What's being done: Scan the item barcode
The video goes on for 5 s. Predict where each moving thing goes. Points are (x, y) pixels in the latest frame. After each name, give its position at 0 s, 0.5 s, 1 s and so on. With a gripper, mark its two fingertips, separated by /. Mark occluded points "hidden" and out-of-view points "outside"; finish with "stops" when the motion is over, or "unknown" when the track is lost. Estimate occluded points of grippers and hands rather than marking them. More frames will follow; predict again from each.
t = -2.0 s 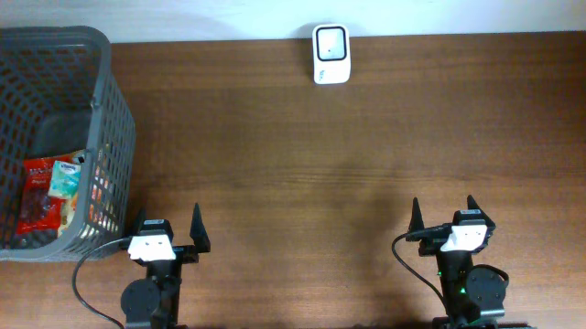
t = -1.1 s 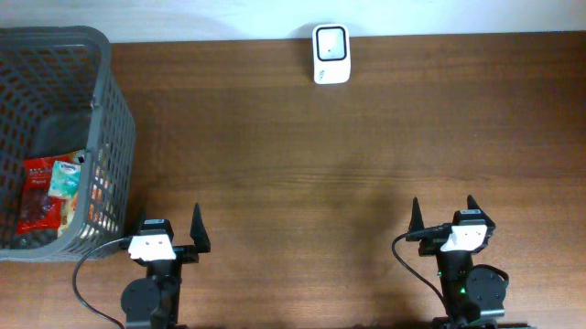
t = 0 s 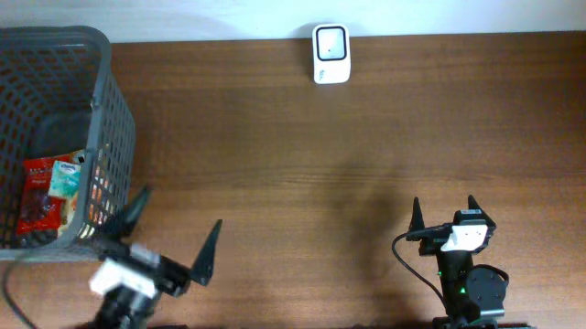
teal tissue pack: (64, 180) hidden (64, 180) (64, 180) (65, 181) (71, 192) (70, 192) (60, 175) (47, 128) (207, 75) (300, 171)
robot's left gripper: (147, 182)/(213, 211) (142, 123)/(200, 133) outside/(7, 110) (7, 179)/(41, 137) (40, 182)/(66, 158) (69, 181)/(69, 181) (51, 208)/(88, 175) (82, 206)/(90, 199) (32, 114)/(35, 109) (215, 74)/(221, 72) (265, 136)/(309, 136)

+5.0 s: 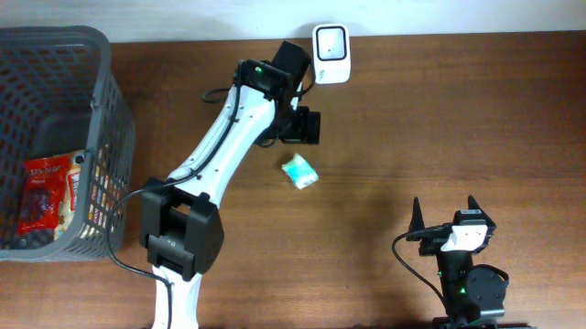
orange tissue pack: hidden hidden hidden hidden hidden hidden (73, 120) (227, 105) (340, 187) (348, 202) (348, 202)
robot's left gripper: (268, 140)/(311, 140) (97, 49)/(160, 32) outside/(37, 116) (55, 191)/(92, 162) (75, 207)/(106, 184) (105, 194)/(107, 192) (44, 108)/(46, 106) (254, 93)/(257, 93) (331, 164)/(356, 171) (179, 35)/(215, 34) (3, 128)/(43, 102)

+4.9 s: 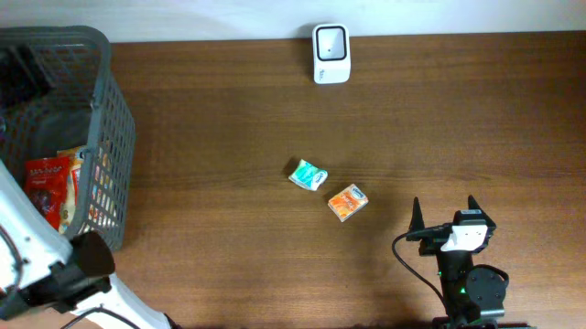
large pale yellow packet: (82, 190) (82, 190) (82, 190) (70, 154) (102, 95) (201, 103) (276, 140) (278, 146) stops
robot's left gripper: (3, 101)/(46, 78) (63, 175)/(90, 156) (88, 192)/(112, 175) (92, 183)/(92, 183) (25, 81)/(25, 81) (275, 95)/(275, 95) (250, 104)/(292, 113) (27, 60)/(92, 40) (22, 174)/(59, 145) (42, 214)/(74, 194) (56, 202)/(56, 202)

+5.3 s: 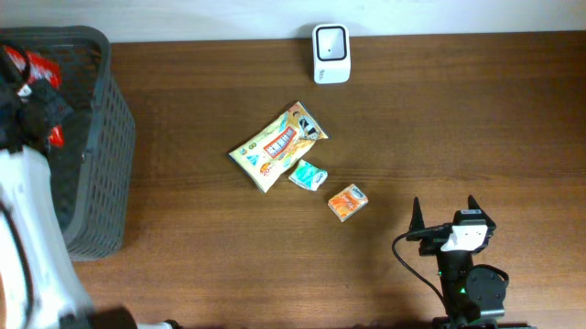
teal tissue pack: (309, 175) (309, 175) (306, 177) (304, 178) (304, 178) (304, 178) (304, 178) (305, 179) (306, 179) (324, 189) (370, 215)
orange tissue pack: (348, 202) (348, 202) (349, 208) (349, 211) (349, 211) (349, 211) (349, 211) (349, 211) (349, 211) (356, 221) (375, 246)
large pale yellow packet: (278, 146) (278, 146) (278, 146) (278, 146) (279, 146) (279, 146) (280, 146) (284, 144) (257, 148) (234, 164) (298, 186)
red snack bag: (38, 93) (306, 101) (338, 143) (358, 169) (358, 169) (358, 169) (358, 169) (358, 169) (358, 169) (366, 167) (385, 163)
robot's left gripper: (37, 112)/(37, 112) (292, 107)/(292, 107) (337, 153)/(358, 159) (221, 127)/(272, 125) (235, 179)/(275, 168) (236, 180)/(275, 169) (231, 181)/(268, 164) (260, 174)/(262, 173) (233, 126)/(233, 126) (192, 102)/(192, 102) (298, 147)/(298, 147)

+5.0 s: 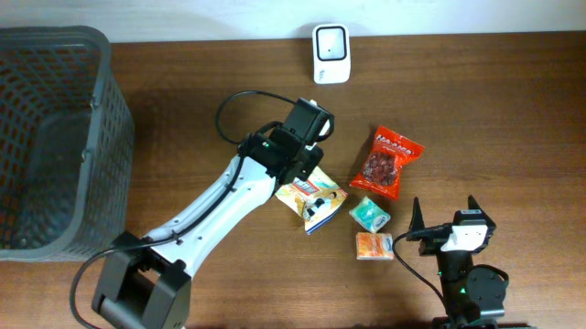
large pale yellow packet: (298, 186) (298, 186) (298, 186) (298, 186) (297, 185) (297, 184) (297, 183) (297, 182) (298, 181) (325, 163) (347, 147)
robot's left gripper: (298, 147)/(298, 147) (245, 127)/(290, 139) (243, 149)/(286, 158) (243, 149)/(286, 158) (240, 151)/(284, 158) (219, 155)/(264, 148) (216, 157)/(261, 150) (211, 159)/(256, 152) (210, 159)/(255, 152) (199, 162)/(243, 150) (198, 166)/(243, 155)
robot's right gripper: (418, 199)/(468, 198) (418, 199)/(468, 198) (387, 211)/(428, 195) (409, 206)/(453, 178) (349, 169)/(374, 183) (328, 196)/(354, 222) (321, 198)/(344, 220) (319, 199)/(339, 217) (327, 199)/(327, 199) (401, 114)/(401, 114) (321, 144)/(322, 144)

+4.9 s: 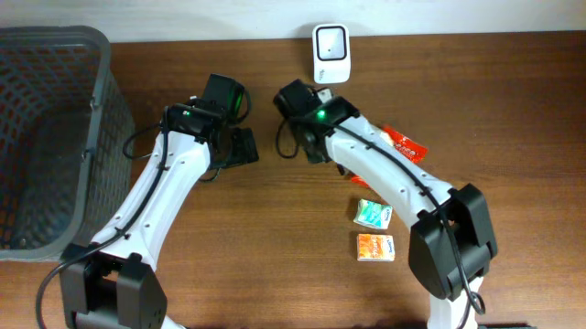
large pale yellow packet: (353, 144) (325, 159) (325, 159) (309, 159) (285, 159) (285, 159) (285, 158) (285, 158) (286, 157) (289, 155) (295, 154)
robot's left gripper: (198, 165)/(243, 154) (207, 168)/(239, 159) (302, 148)/(302, 148) (279, 162)/(279, 162) (249, 131)/(249, 131) (269, 169)/(269, 169) (240, 175)/(240, 175) (210, 154)/(252, 146) (233, 167)/(267, 156) (245, 158)/(268, 151) (255, 159)/(255, 159)
robot's right gripper: (336, 142)/(336, 142) (310, 121)/(323, 121) (346, 126)/(372, 130) (396, 114)/(433, 130) (357, 108)/(389, 127) (316, 143)/(316, 143) (321, 167)/(322, 167) (330, 132)/(371, 137) (353, 125)/(394, 132) stops

